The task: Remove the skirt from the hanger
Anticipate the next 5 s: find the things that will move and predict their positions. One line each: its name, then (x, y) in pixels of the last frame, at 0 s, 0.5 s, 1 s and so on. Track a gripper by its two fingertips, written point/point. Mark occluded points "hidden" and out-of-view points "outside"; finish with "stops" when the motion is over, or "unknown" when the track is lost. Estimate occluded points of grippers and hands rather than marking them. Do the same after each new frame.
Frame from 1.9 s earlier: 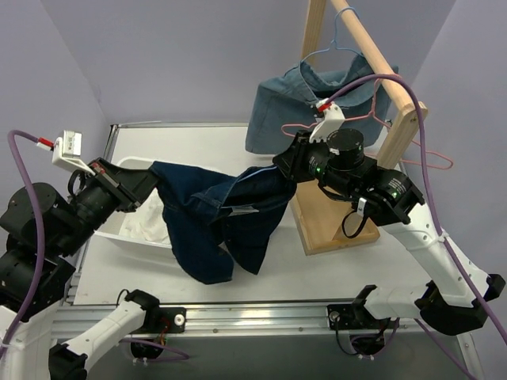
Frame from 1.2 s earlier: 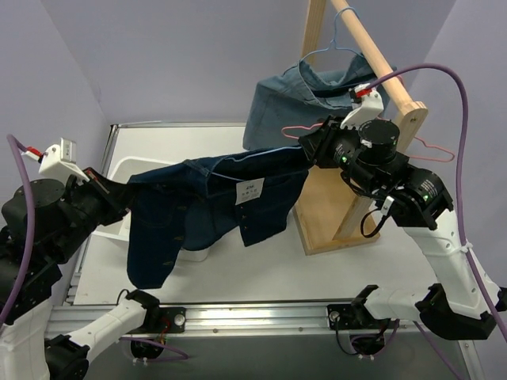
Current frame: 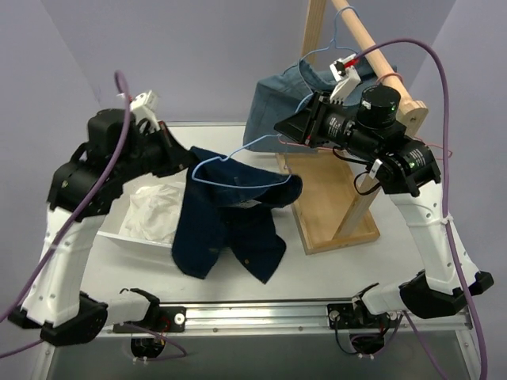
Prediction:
dark blue denim skirt: (231, 214) (184, 155) (140, 158) (146, 171) (167, 197) (171, 200) stops
blue wire hanger: (253, 158) (268, 143) (272, 152) (273, 156) (280, 167) (279, 170) (275, 173) (279, 179) (280, 180) (280, 180) (278, 175)
robot's left gripper: (194, 159)/(194, 159) (126, 87)/(127, 86) (77, 75)/(77, 75) (112, 94)/(113, 94) (161, 184)/(161, 184) (164, 201)/(178, 188) (151, 181)/(172, 167) (187, 141)/(203, 152) (221, 169)/(227, 190) (236, 183)/(237, 187) (230, 174)/(230, 175)
robot's right gripper: (277, 125)/(279, 125) (292, 104)/(293, 104) (296, 115)/(298, 115) (296, 119)/(298, 119) (305, 130)/(307, 130) (302, 134)/(304, 134) (295, 139)/(297, 139) (300, 147)/(302, 147) (301, 148)/(303, 148) (301, 148)/(303, 148) (293, 146)/(315, 147)

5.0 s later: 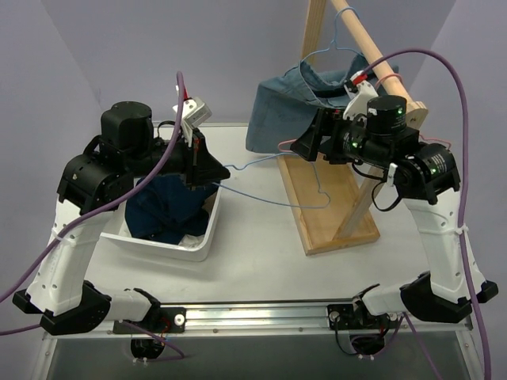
blue wire hanger: (277, 175) (305, 151) (331, 127) (351, 131) (349, 143) (378, 133) (364, 148) (365, 139) (361, 135) (363, 133) (354, 140)
light blue denim skirt: (317, 111) (317, 111) (317, 111) (317, 111) (317, 111) (317, 111) (317, 111) (317, 110) (320, 106) (307, 102) (305, 103)
blue wire hanger: (334, 63) (334, 63) (334, 63) (334, 63) (334, 63) (334, 63) (334, 63) (334, 62) (331, 56) (327, 55) (319, 45)
pink wire hanger: (369, 132) (369, 132) (369, 132) (370, 130) (368, 130) (362, 133) (357, 138) (361, 134) (362, 132) (366, 130) (354, 131)
robot's left gripper: (230, 174)/(230, 174) (241, 157)/(241, 157) (263, 131)/(264, 131) (281, 134)/(281, 134) (279, 148)/(279, 149) (258, 130)/(273, 145) (243, 83)/(265, 97) (258, 81)/(274, 97) (282, 90)/(283, 91) (287, 90)/(287, 91) (277, 77)/(277, 78)
robot's right gripper: (293, 145)/(315, 146) (363, 141)/(375, 131) (449, 146)/(449, 146) (445, 145)/(445, 145) (433, 145)/(433, 145) (421, 145)/(421, 145) (398, 136)/(398, 136) (381, 132)/(381, 132) (380, 130)/(380, 130) (389, 135)/(389, 135) (394, 138)/(394, 138)

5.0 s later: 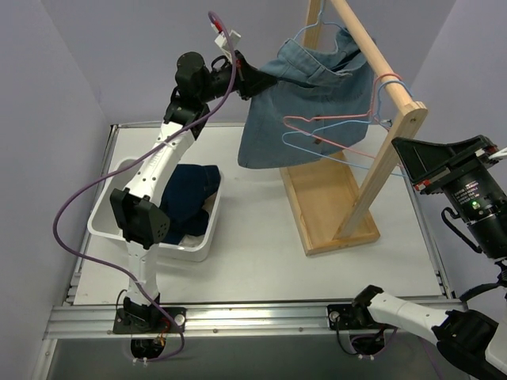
blue wire hanger: (354, 140) (356, 135) (364, 136) (366, 145) (366, 146) (372, 141) (373, 138) (373, 136) (378, 138) stops
light blue denim skirt: (306, 103) (290, 108) (266, 140) (240, 195) (237, 202) (237, 204) (238, 204) (238, 204) (237, 206) (235, 205) (244, 193)
blue wire hanger: (320, 44) (307, 55) (282, 82) (257, 148) (253, 158) (254, 160) (257, 161) (257, 161) (257, 162) (260, 160) (269, 150)
pink wire hanger: (354, 131) (358, 130) (364, 131) (359, 137) (362, 138) (361, 133) (368, 131) (371, 129) stops
robot's left gripper: (277, 78)/(277, 78) (263, 92)/(263, 92) (230, 125)/(230, 125) (212, 184)/(212, 184) (209, 193)/(209, 193) (211, 194)/(211, 194) (214, 193)/(214, 193) (215, 193)/(215, 193) (215, 193)/(215, 193) (210, 193)/(217, 200) (205, 202)/(213, 210)
robot's right gripper: (394, 138)/(394, 138) (385, 140)/(387, 140) (327, 140)/(341, 140) (284, 138)/(298, 137) (255, 136)/(273, 136) (251, 135)/(267, 134) (250, 138)/(263, 136) (254, 137)/(257, 137) (255, 136)/(258, 135) (258, 137)/(261, 137) (265, 127)/(267, 127)

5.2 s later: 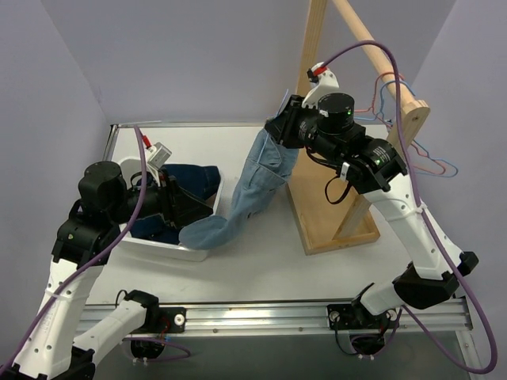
blue wire hanger: (379, 137) (379, 136) (378, 136) (376, 137) (373, 135) (373, 136) (373, 136) (371, 139) (369, 144) (366, 148) (363, 145)
light blue denim skirt: (249, 187) (256, 186) (261, 185) (265, 186) (264, 190) (262, 187) (255, 190) (241, 222) (233, 242) (230, 235) (223, 222)
blue wire hanger: (273, 142) (268, 135) (267, 131) (272, 133) (275, 133) (274, 132) (273, 138) (270, 167) (267, 186) (264, 181) (258, 164)
pink wire hanger: (371, 131) (373, 130) (374, 130) (372, 131) (371, 131) (370, 131) (368, 132) (365, 134) (363, 136) stops
robot's left gripper: (205, 202)/(213, 209) (214, 203)/(222, 213) (234, 182)/(246, 190) (253, 191)/(269, 205) (253, 194)/(274, 209) (254, 195)/(275, 210) (240, 200)/(240, 200) (223, 214)/(223, 215) (216, 220)/(216, 220) (211, 219)/(214, 222) (200, 221)/(208, 227)
robot's right gripper: (267, 123)/(269, 123) (271, 111)/(271, 111) (265, 117)/(265, 117) (273, 118)/(273, 118) (275, 117)/(275, 117) (274, 117)/(274, 117) (269, 121)/(270, 121) (262, 130)/(271, 130) (259, 143)/(267, 142) (260, 136)/(261, 136) (257, 114)/(257, 114)

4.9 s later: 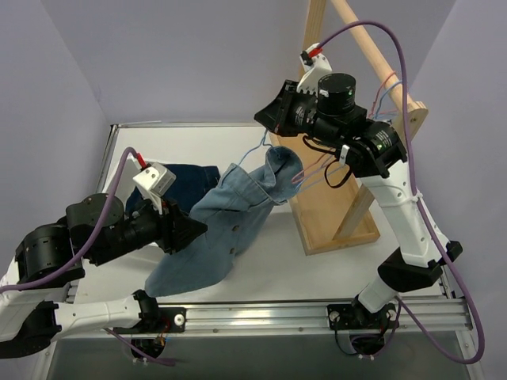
blue wire hanger: (363, 145) (366, 142) (368, 140) (368, 141) (368, 139) (391, 134) (368, 140) (387, 136) (370, 141) (381, 139) (368, 141)
light blue denim skirt: (225, 222) (207, 224) (178, 226) (165, 224) (147, 224) (118, 236) (159, 227) (170, 201) (153, 181) (160, 185) (169, 195)
blue wire hanger: (259, 165) (252, 162) (234, 157) (223, 154) (228, 152) (285, 153) (287, 159) (312, 172) (308, 168) (315, 168) (316, 173)
pink wire hanger: (359, 136) (359, 137) (362, 135) (364, 134) (364, 132) (372, 131) (371, 131) (373, 130) (370, 133) (372, 131) (365, 135)
robot's left gripper: (200, 220)/(208, 226) (196, 222)/(196, 222) (140, 216)/(140, 217) (125, 211)/(126, 211) (113, 210)/(114, 210) (58, 224)/(58, 224) (164, 184)/(165, 184) (135, 149)/(135, 149) (124, 106)/(125, 106) (151, 149)/(152, 149) (169, 191)/(169, 191)
robot's right gripper: (256, 115)/(256, 115) (266, 110)/(266, 110) (259, 116)/(260, 116) (252, 117)/(252, 117) (250, 117)/(250, 117) (279, 104)/(280, 104) (263, 95)/(263, 95) (291, 93)/(291, 93) (278, 101)/(278, 101) (288, 103)/(288, 103) (287, 107)/(287, 107)

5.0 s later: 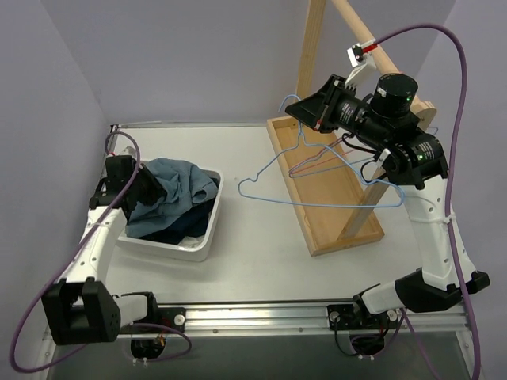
blue wire hanger: (368, 141) (374, 141) (369, 146) (371, 149) (371, 152) (375, 140) (374, 138) (382, 133) (379, 136) stops
blue wire hanger: (316, 173) (316, 175) (310, 172) (298, 166) (285, 161) (270, 157) (268, 155) (264, 156) (260, 158) hidden hidden
pink wire hanger: (365, 135) (365, 135) (364, 137) (365, 140) (364, 142) (366, 136) (373, 133) stops
robot's left gripper: (169, 190)/(169, 190) (172, 203)/(184, 192) (160, 207)/(177, 186) (163, 176)/(184, 162) (219, 154)/(249, 162) (224, 158)/(257, 176) (240, 159)/(274, 178) (244, 159)/(278, 177) (251, 159)/(274, 171) (254, 164)/(270, 172) (250, 168)/(274, 179)
robot's right gripper: (287, 107)/(287, 107) (290, 117)/(290, 117) (278, 115)/(278, 115) (274, 110)/(274, 110) (276, 107)/(276, 107) (273, 116)/(273, 116) (273, 117)/(273, 117) (270, 119)/(270, 119) stops

